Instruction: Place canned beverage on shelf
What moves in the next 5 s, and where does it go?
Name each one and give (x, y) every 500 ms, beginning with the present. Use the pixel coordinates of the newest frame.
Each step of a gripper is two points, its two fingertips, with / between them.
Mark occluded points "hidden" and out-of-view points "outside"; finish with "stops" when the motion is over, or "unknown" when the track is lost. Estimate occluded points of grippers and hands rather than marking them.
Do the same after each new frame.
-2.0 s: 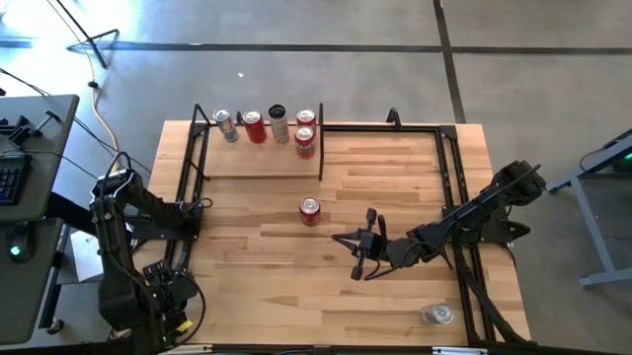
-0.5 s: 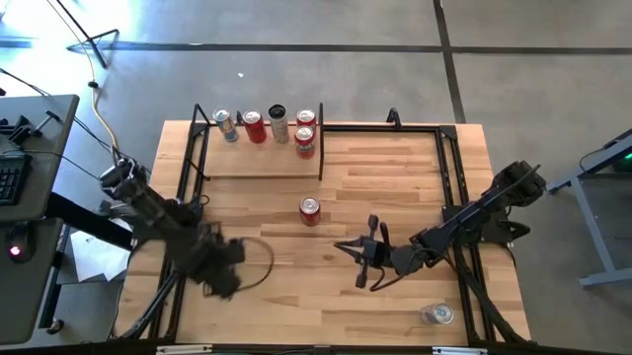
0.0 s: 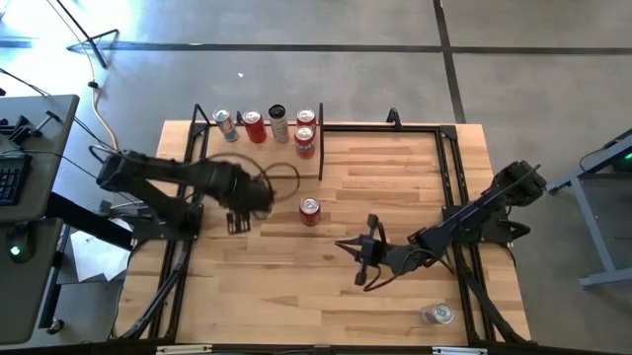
gray can with black lid: hidden (271, 151) (279, 145) stops
robot's left gripper: (239, 194)/(241, 210) (248, 160)/(251, 175) (268, 138)/(271, 152) (275, 132)/(277, 147) (276, 131)/(279, 147) (276, 132)/(279, 148) (275, 130)/(278, 146) (273, 124)/(276, 143) (273, 109)/(278, 129) (276, 112)/(282, 133) (269, 151)/(274, 170)
robot's right gripper: (336, 243)/(336, 243) (332, 233)/(332, 233) (329, 223)/(329, 223) stops

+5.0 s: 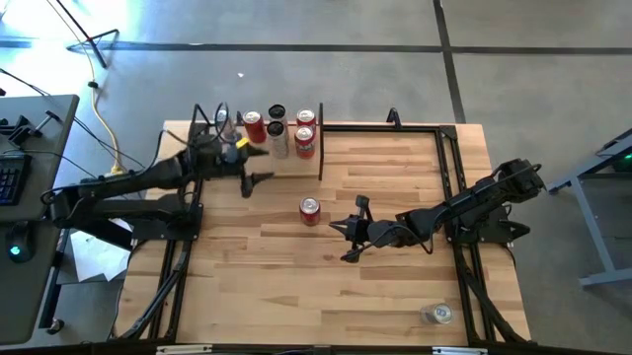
red soda can: (310, 211) (310, 211) (310, 211) (310, 211) (310, 211) (307, 213) (297, 211) (262, 194) stops
robot's left gripper: (269, 151)/(274, 170) (274, 174)/(276, 187) (266, 183)/(266, 184) (263, 185)/(263, 185) (263, 187)/(263, 187) (263, 188)/(263, 188) (258, 183)/(258, 183) (250, 183)/(250, 183) stops
robot's right gripper: (329, 224)/(329, 224) (328, 227)/(328, 227) (315, 222)/(315, 222) (312, 216)/(312, 208) (311, 212)/(312, 192) (303, 215)/(304, 196) (293, 214)/(295, 199) (255, 197)/(259, 183) (246, 192)/(251, 177) (242, 189)/(246, 174) (261, 192)/(261, 192)

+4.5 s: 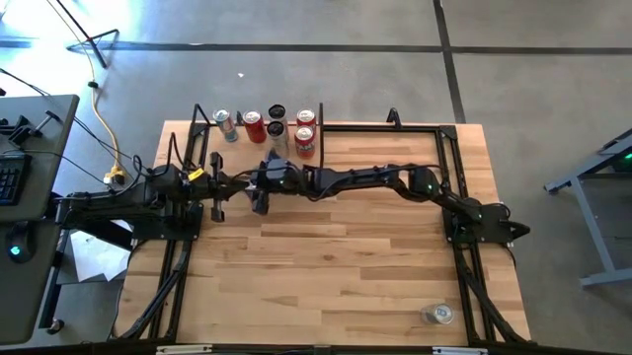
red soda can: (258, 193) (258, 193) (258, 193) (258, 193) (258, 193) (257, 192) (250, 192) (251, 172) (254, 152) stops
robot's left gripper: (250, 183)/(250, 183) (250, 184)/(250, 184) (253, 185)/(253, 185) (251, 190)/(252, 198) (255, 177)/(258, 195) (252, 174)/(256, 191) (247, 179)/(248, 193) (249, 160)/(249, 174) (250, 139)/(251, 153) stops
robot's right gripper: (242, 189)/(246, 174) (261, 192)/(261, 192) (313, 205)/(313, 205) (324, 207)/(324, 207) (324, 208)/(324, 208) (324, 212)/(324, 212) stops

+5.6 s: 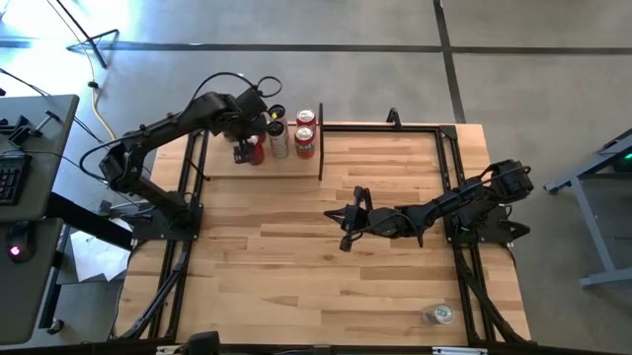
robot's left gripper: (246, 129)/(249, 146) (242, 129)/(247, 145) (241, 146)/(243, 151) (245, 143)/(245, 143) (250, 145)/(250, 145) (262, 138)/(262, 138) (266, 138)/(266, 138) (260, 135)/(260, 135) (262, 157)/(262, 157) (267, 171)/(267, 171) (269, 173)/(269, 173)
robot's right gripper: (324, 213)/(324, 213) (324, 213)/(324, 213) (325, 217)/(325, 217) (325, 218)/(325, 218) (326, 220)/(326, 220) (326, 220)/(326, 220) (326, 220)/(326, 220) (326, 220)/(326, 220) (344, 231)/(344, 231) (395, 272)/(401, 265) (426, 308)/(444, 298)

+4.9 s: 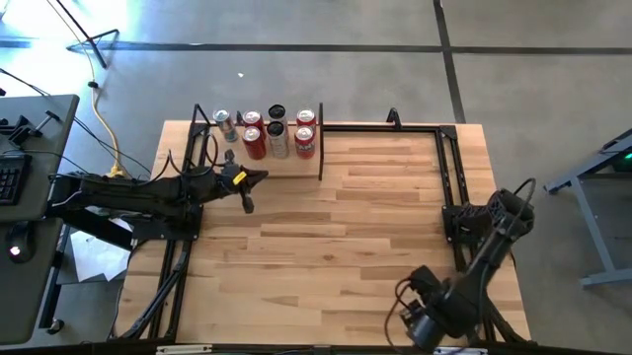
slim silver can: hidden hidden hidden hidden hidden hidden hidden hidden (311, 228) (290, 216) hidden
robot's left gripper: (268, 172)/(268, 172) (270, 180)/(270, 180) (270, 184)/(270, 184) (270, 184)/(270, 184) (270, 184)/(270, 184) (270, 186)/(270, 186) (267, 188)/(267, 188) (264, 194)/(264, 194) stops
robot's right gripper: (422, 305)/(438, 294) (436, 314)/(456, 306) (430, 319)/(450, 312) (438, 317)/(458, 310) (438, 313)/(457, 306) (437, 316)/(455, 308) (420, 305)/(434, 295) (371, 265)/(382, 254) (315, 215)/(324, 204) (293, 212)/(301, 200) (300, 204)/(309, 193)

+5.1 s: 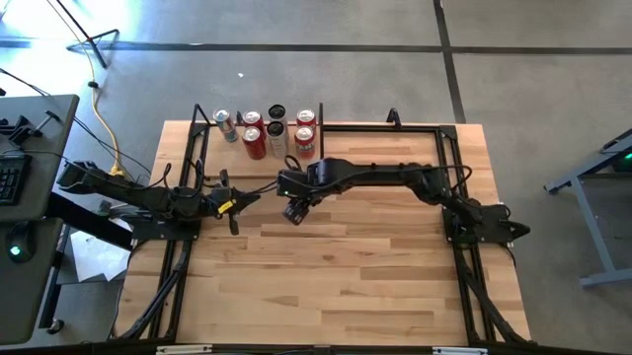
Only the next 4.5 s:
slim silver can: hidden hidden hidden hidden (314, 213) (314, 213) (310, 213) (302, 212) (295, 209) (292, 207)
robot's left gripper: (260, 196)/(260, 196) (260, 196)/(260, 196) (260, 197)/(260, 197) (260, 197)/(260, 197) (261, 201)/(261, 201) (269, 208)/(269, 208) (274, 203)/(274, 203) (282, 211)/(282, 211) stops
robot's right gripper: (298, 204)/(307, 193) (301, 202)/(310, 191) (297, 206)/(307, 191) (291, 207)/(303, 191) (333, 208)/(334, 206) (345, 218)/(345, 218) (338, 210)/(338, 210) (321, 211)/(321, 211) (317, 210)/(317, 210) (300, 201)/(300, 201)

